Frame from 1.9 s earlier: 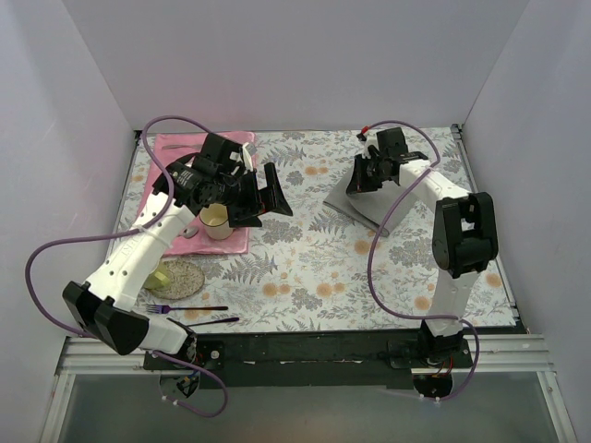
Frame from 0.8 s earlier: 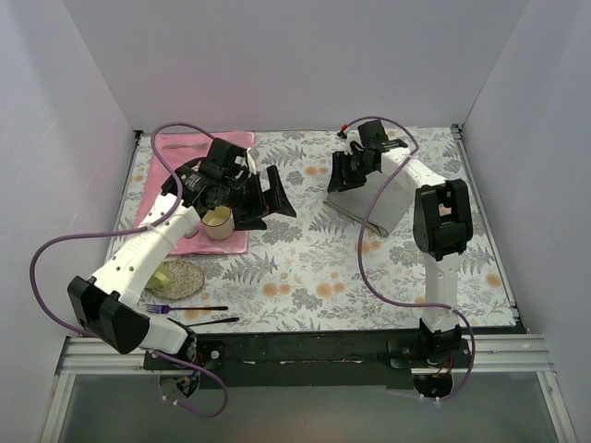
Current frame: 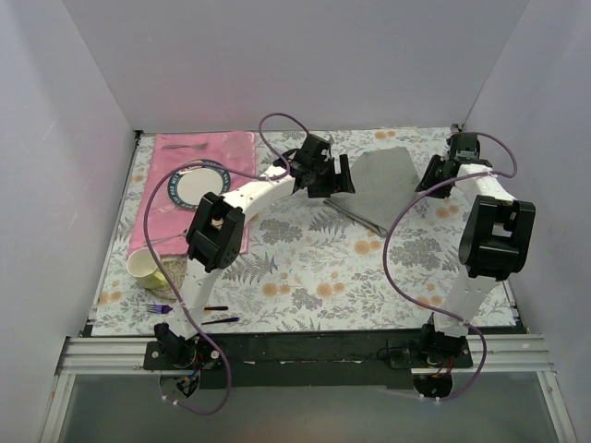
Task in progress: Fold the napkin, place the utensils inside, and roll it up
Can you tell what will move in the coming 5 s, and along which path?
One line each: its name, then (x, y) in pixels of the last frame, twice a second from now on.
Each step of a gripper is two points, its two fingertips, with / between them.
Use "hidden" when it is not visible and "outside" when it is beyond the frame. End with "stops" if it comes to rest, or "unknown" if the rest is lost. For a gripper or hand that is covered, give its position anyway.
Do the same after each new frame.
robot's left gripper: (330, 195)/(355, 191) (326, 199)/(349, 195) (323, 196)/(344, 194) (319, 198)/(334, 196) (321, 198)/(332, 196) (308, 192)/(331, 181) (283, 194)/(303, 177) (281, 207)/(299, 190) (281, 208)/(299, 191) (280, 207)/(297, 189) (279, 216)/(298, 196)
robot's right gripper: (418, 190)/(425, 193) (414, 193)/(421, 196) (411, 188)/(416, 191) (410, 185)/(417, 188) (389, 178)/(396, 180) (370, 205)/(388, 196) (363, 222)/(372, 206) (366, 229)/(372, 216) (364, 226)/(369, 216) (369, 226)/(372, 220) (367, 224)/(367, 224)

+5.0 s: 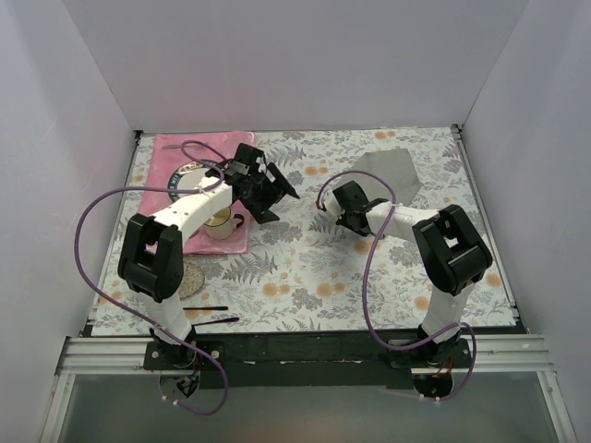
grey cloth napkin: (377, 189) (367, 201) (358, 213) (353, 218) stops
robot's left gripper: (278, 218)/(298, 197) (284, 231)/(301, 211) (301, 244)/(317, 227) (306, 242)/(319, 226) (312, 238)/(313, 236) (312, 239)/(313, 237) (312, 242)/(313, 240) (312, 244)/(313, 242) (308, 241)/(315, 232) (297, 232)/(312, 221) (295, 242)/(314, 224)
robot's right gripper: (366, 224)/(366, 224) (347, 238)/(347, 238) (332, 247)/(332, 247) (330, 251)/(330, 251) (330, 252)/(332, 251) (332, 249)/(345, 239) (320, 257)/(333, 240) (325, 249)/(329, 244) (323, 248)/(323, 248) stops

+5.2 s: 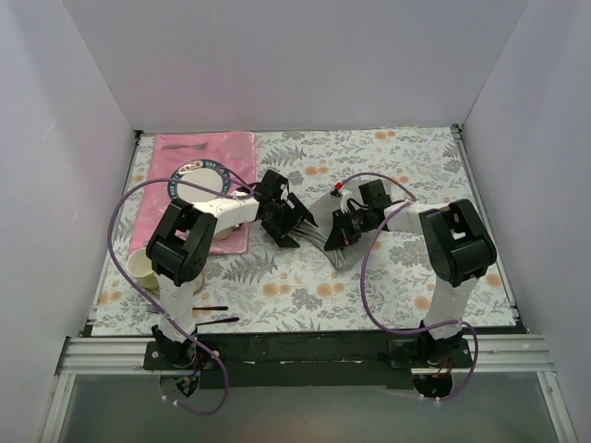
robot's left gripper: (298, 245)/(316, 226) (299, 235)/(301, 233) (302, 233)/(303, 231) (303, 234)/(305, 232) (303, 235)/(305, 233) (294, 232)/(306, 223) (296, 238)/(309, 228) (316, 242)/(317, 240) (320, 238)/(321, 237) stops
robot's right gripper: (326, 247)/(326, 247) (323, 251)/(328, 248) (313, 250)/(325, 235) (315, 252)/(325, 237) (326, 250)/(326, 250) (323, 247)/(323, 247) (324, 247)/(324, 247) (324, 247)/(324, 247) (324, 247)/(324, 247) (326, 246)/(329, 245) (335, 236)/(355, 221)

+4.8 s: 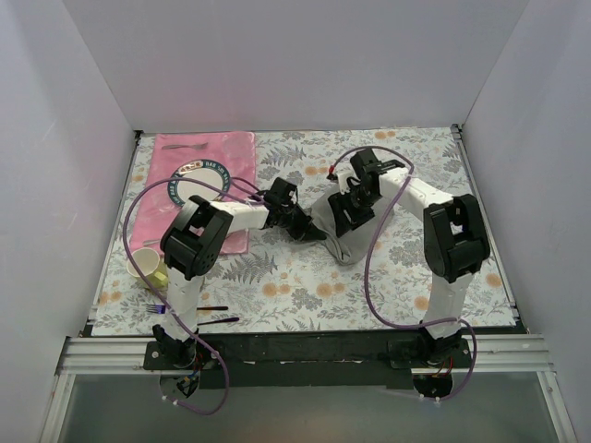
robot's left gripper: (324, 238)/(325, 237) (324, 239)/(325, 237) (324, 239)/(325, 237) (324, 239)/(325, 237) (324, 239)/(325, 237) (324, 239)/(326, 237) (324, 239)/(326, 237) (324, 239)/(325, 237) (325, 238)/(326, 237) (323, 234)/(326, 231) (294, 212)/(303, 203)
robot's right gripper: (336, 235)/(351, 229) (335, 259)/(351, 238) (341, 264)/(352, 248) (348, 253)/(354, 248) (352, 253)/(353, 252) (350, 250)/(361, 242) (328, 254)/(338, 234) (331, 253)/(338, 235) (333, 245)/(339, 233) (333, 242)/(335, 238) (322, 243)/(324, 240)

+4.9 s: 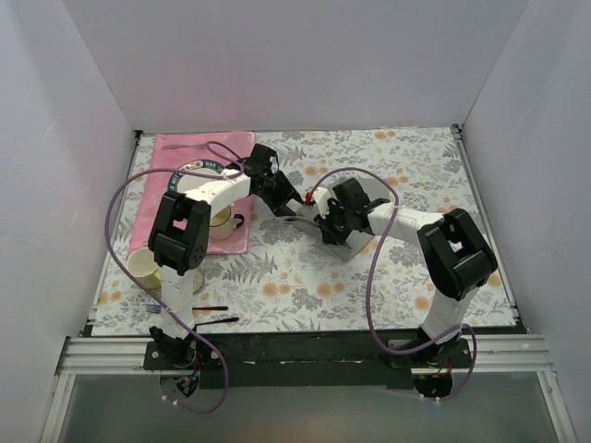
grey cloth napkin: (347, 217) (344, 230) (348, 235) (353, 240) (357, 242) (357, 243) (357, 243) (357, 243) (357, 244) (355, 248) (352, 251)
robot's left gripper: (296, 214)/(305, 205) (293, 239)/(311, 221) (291, 263)/(308, 244) (302, 250)/(310, 241) (310, 242)/(312, 241) (309, 243)/(311, 241) (308, 243)/(310, 242) (308, 245)/(310, 243) (306, 246)/(312, 242) (298, 238)/(314, 227) (318, 246)/(325, 241)
robot's right gripper: (324, 242)/(326, 239) (317, 254)/(318, 254) (320, 258)/(320, 258) (323, 259)/(324, 259) (325, 258)/(328, 256) (322, 241)/(346, 229) (319, 265)/(335, 255) (317, 261)/(333, 250) (323, 257)/(323, 257) (330, 265)/(330, 265) (326, 270)/(326, 270)

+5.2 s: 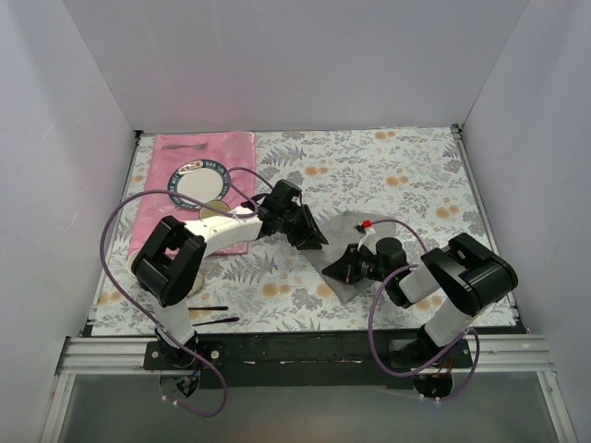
robot's left gripper: (322, 247)/(327, 243) (322, 256)/(327, 253) (326, 256)/(330, 254) (328, 255)/(332, 252) (331, 232)/(339, 227) (330, 248)/(332, 247) (328, 258)/(330, 257) stops
robot's right gripper: (325, 271)/(325, 271) (324, 271)/(325, 271) (337, 270)/(351, 266) (342, 273)/(352, 270) (343, 272)/(343, 272) (343, 271)/(343, 271) (343, 271)/(343, 271) (339, 262)/(352, 256) (325, 280)/(338, 267) stops

